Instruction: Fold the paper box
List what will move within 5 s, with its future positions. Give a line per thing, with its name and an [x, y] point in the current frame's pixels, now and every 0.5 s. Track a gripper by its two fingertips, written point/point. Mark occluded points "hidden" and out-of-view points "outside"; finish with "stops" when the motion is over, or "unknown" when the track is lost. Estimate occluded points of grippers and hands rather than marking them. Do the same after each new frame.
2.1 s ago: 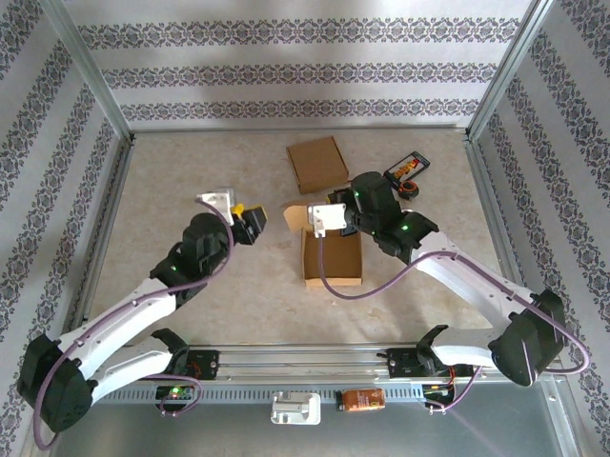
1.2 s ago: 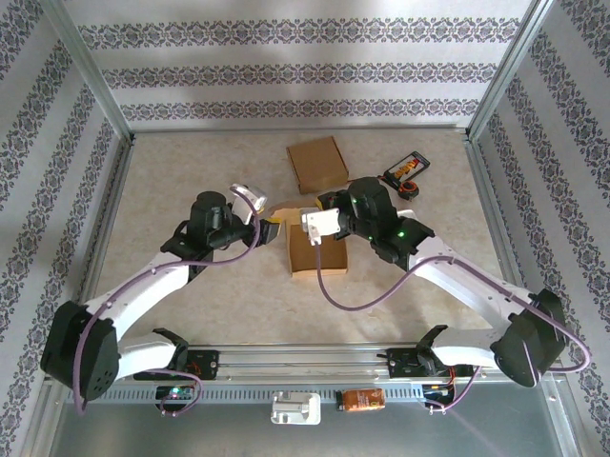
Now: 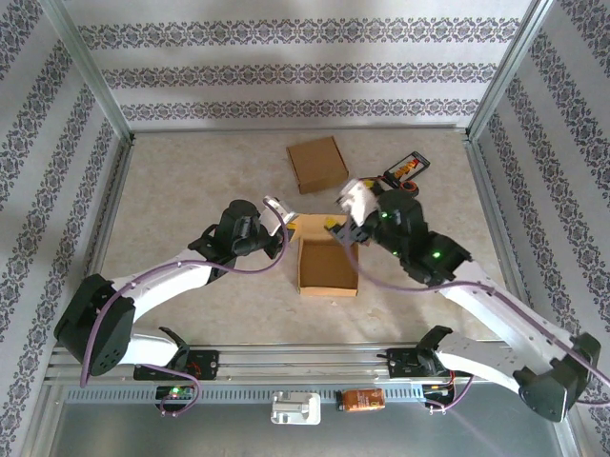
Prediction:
brown cardboard box with flaps: [328, 254] [328, 253] [330, 251] [334, 248] [335, 248] [348, 262] [348, 263] [350, 267] [353, 267] [342, 251] [303, 219]
robot's left gripper: [294, 226]/[295, 228] [294, 226]/[295, 227] [294, 225]/[295, 226] [300, 222]/[300, 222] [305, 223]/[305, 223] [315, 236]/[315, 236] [321, 229]/[321, 229] [324, 232]/[324, 232] [322, 243]/[322, 243] [307, 225]/[307, 225] [258, 190]/[258, 190]
robot's right gripper: [330, 217]/[357, 189] [362, 227]/[384, 224] [364, 230]/[373, 229] [362, 228]/[365, 228] [363, 231]/[365, 232] [370, 253]/[373, 254] [371, 257]/[371, 257] [369, 262]/[369, 262] [372, 261]/[372, 261] [345, 222]/[345, 222] [304, 203]/[305, 203]

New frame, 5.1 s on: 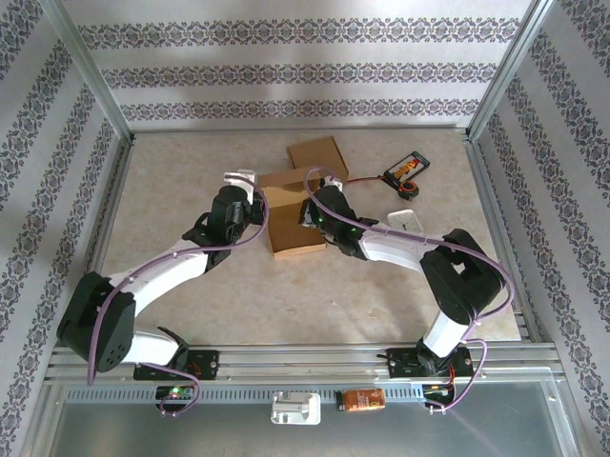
brown cardboard box with flaps: [295, 212] [304, 218] [302, 216] [317, 230] [327, 240] [331, 245] [331, 255] [324, 255] stops
robot's left gripper: [260, 192]/[260, 192] [272, 198]/[273, 198] [276, 199]/[276, 199] [288, 214]/[288, 214] [298, 218]/[298, 218] [302, 223]/[302, 223] [295, 239]/[306, 249] [252, 212]/[266, 214] [275, 229]/[287, 229] [308, 243]/[314, 245] [306, 248]/[314, 250]
robot's right gripper: [305, 206]/[305, 206] [314, 218]/[315, 218] [313, 219]/[314, 219] [310, 218]/[330, 223] [334, 231]/[358, 235] [362, 199]/[386, 208] [338, 222]/[360, 226] [332, 256]/[347, 253] [341, 241]/[370, 240] [353, 255]/[373, 264] [348, 255]/[370, 264]

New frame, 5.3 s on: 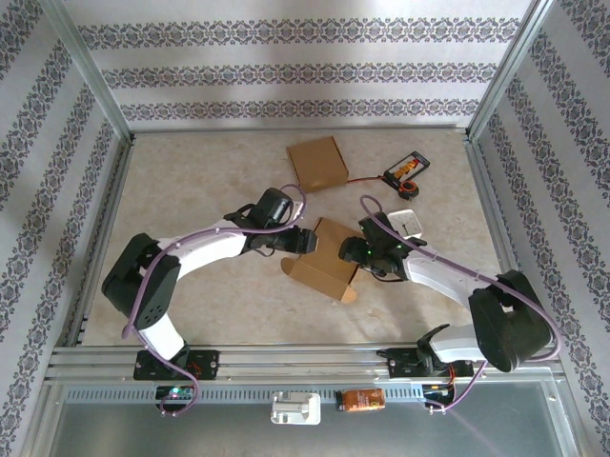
brown cardboard box with flaps: [326, 259] [323, 249] [322, 244] [322, 241] [322, 236] [317, 231] [297, 222] [287, 218] [291, 218] [310, 216] [306, 236]
robot's left gripper: [300, 242]/[314, 245] [299, 247]/[312, 248] [270, 229]/[287, 224] [280, 241]/[298, 230] [307, 238]/[314, 228] [302, 230]/[309, 220] [278, 222]/[285, 210] [275, 225]/[281, 211] [274, 224]/[280, 206] [232, 186]/[255, 170] [221, 205]/[252, 230]
robot's right gripper: [345, 253]/[367, 263] [341, 243]/[354, 249] [343, 238]/[348, 241] [345, 235]/[349, 238] [345, 233]/[348, 237] [350, 214]/[370, 214] [307, 269]/[316, 233] [289, 239]/[295, 214] [293, 231]/[297, 218] [322, 224]/[326, 208] [308, 246]/[306, 232]

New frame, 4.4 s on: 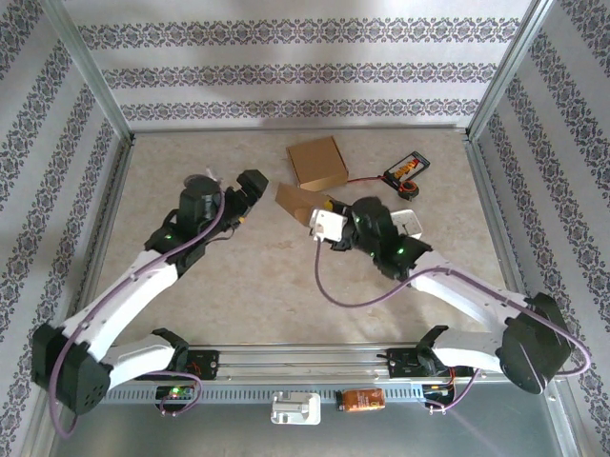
brown cardboard box with flaps: [311, 211] [307, 234] [304, 242] [301, 247] stops
robot's left gripper: [248, 203]/[266, 180] [215, 195]/[249, 212] [220, 221]/[246, 254] [221, 222]/[247, 255] [225, 221]/[250, 254] [227, 207]/[259, 221] [235, 221]/[264, 234] [243, 233]/[270, 245] [243, 237]/[263, 246] [247, 236]/[264, 244] [248, 236]/[263, 243]
robot's right gripper: [319, 225]/[324, 210] [308, 240]/[306, 225] [304, 248]/[302, 235] [297, 249]/[296, 229] [295, 236]/[297, 211] [329, 196]/[351, 186] [342, 222]/[365, 207] [325, 234]/[339, 220] [332, 229]/[339, 221] [334, 224]/[337, 221] [332, 221]/[335, 218]

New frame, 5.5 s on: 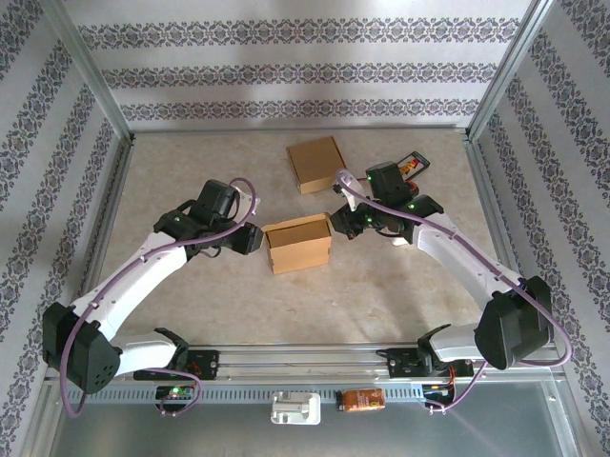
robot's left gripper: [254, 236]/[260, 239] [255, 233]/[261, 235] [262, 233]/[263, 233] [265, 230]/[265, 230] stops

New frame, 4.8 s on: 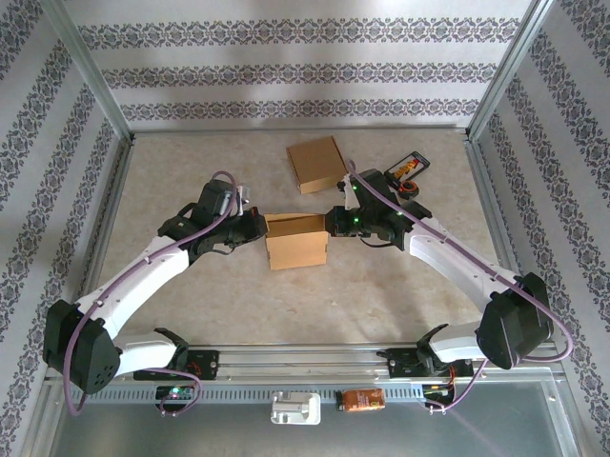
brown cardboard box with flaps: [296, 241] [295, 242] [295, 244] [295, 248] [295, 248] [294, 254] [294, 259] stops
robot's left gripper: [267, 228]/[267, 228] [264, 229]/[264, 229] [263, 234]/[265, 234] [254, 238]/[266, 235] [255, 231]/[266, 226] [263, 229]/[266, 228] [263, 236]/[267, 234] [262, 238]/[268, 235] [265, 238]/[268, 237] [263, 245]/[265, 244] [252, 251]/[264, 246]
robot's right gripper: [326, 225]/[327, 225] [325, 226]/[326, 226] [323, 229]/[327, 229] [324, 226]/[337, 227] [326, 221]/[338, 225] [320, 228]/[325, 230] [325, 233]/[335, 236] [329, 242]/[338, 248] [320, 250]/[326, 255] [323, 252]/[326, 253] [320, 228]/[326, 230]

